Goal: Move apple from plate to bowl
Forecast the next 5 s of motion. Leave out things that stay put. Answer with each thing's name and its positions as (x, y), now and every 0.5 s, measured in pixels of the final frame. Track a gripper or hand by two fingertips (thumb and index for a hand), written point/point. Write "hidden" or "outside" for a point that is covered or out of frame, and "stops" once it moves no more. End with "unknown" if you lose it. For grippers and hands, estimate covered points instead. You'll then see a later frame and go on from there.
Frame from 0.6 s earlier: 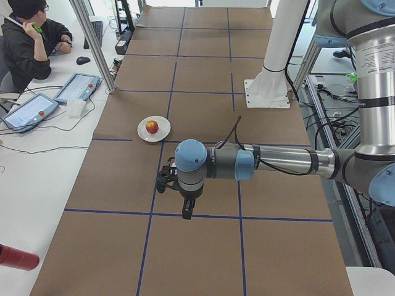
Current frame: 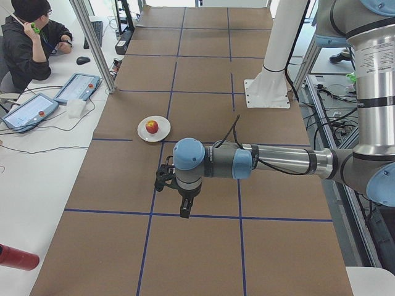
red and yellow apple: (152, 126) (152, 126) (152, 126) (152, 126) (152, 126) (152, 126) (152, 126) (152, 126) (149, 125) (145, 122) (147, 125)
reacher stick with green handle: (14, 17) (27, 16) (41, 15) (53, 15) (57, 19) (58, 20) (58, 19) (59, 19) (56, 17) (52, 15) (50, 13)
robot gripper: (185, 217)/(186, 202) (179, 187)/(180, 174) (173, 158)/(174, 146) (166, 131)/(167, 122) (154, 127)/(155, 118) (150, 127)/(151, 118) (149, 130)/(151, 121) (149, 132)/(151, 123) (147, 131)/(149, 122) (145, 129)/(147, 120) (149, 133)/(150, 124)
human hand on the left: (31, 23)/(35, 27) (37, 26)/(40, 30) (42, 28)/(46, 33) (46, 31)/(51, 36) (48, 33)/(53, 38) (48, 34)/(53, 39) (48, 35)/(53, 40) (48, 35)/(53, 40) (49, 35)/(54, 39) stops
human hand on the right: (57, 46)/(59, 50) (55, 36)/(55, 37) (52, 26)/(51, 24) (50, 18)/(48, 15) (48, 27)/(44, 24) (47, 29)/(42, 28) stops

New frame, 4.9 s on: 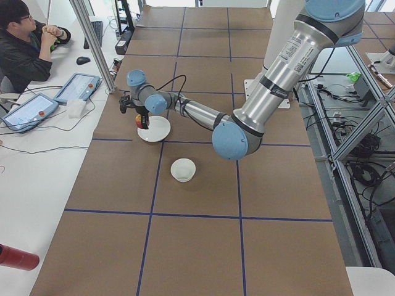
red and yellow apple: (142, 121) (159, 137) (175, 153) (185, 166) (188, 173) hidden hidden hidden hidden hidden hidden
reacher stick with green handle: (49, 14) (50, 13) (51, 12) (55, 13) (64, 18) (69, 22) (75, 26) (76, 28) stops
robot gripper: (144, 128)/(145, 119) (162, 145)/(163, 135) (179, 162)/(180, 151) (189, 171)/(190, 159) (189, 170)/(190, 158) (186, 184)/(187, 170) (182, 197)/(184, 183) (186, 211)/(188, 196) (193, 225)/(194, 209) (197, 233)/(197, 217) (196, 234)/(197, 218)
human hand on the left: (51, 33)/(56, 38) (52, 34)/(57, 39) (52, 34)/(58, 40) (54, 35)/(59, 41) (57, 37)/(62, 43) (60, 39)/(65, 44) (63, 40)/(68, 45) (65, 41)/(70, 45) (65, 43)/(70, 46) (65, 43)/(70, 46) outside
human hand on the right: (48, 28)/(43, 29) (48, 28)/(44, 29) (49, 29)/(45, 30) (51, 30)/(47, 31) (56, 34)/(52, 34) (58, 36)/(57, 37) (59, 39)/(62, 39) (57, 40)/(62, 41) (55, 42)/(60, 42) (53, 43)/(59, 43) outside

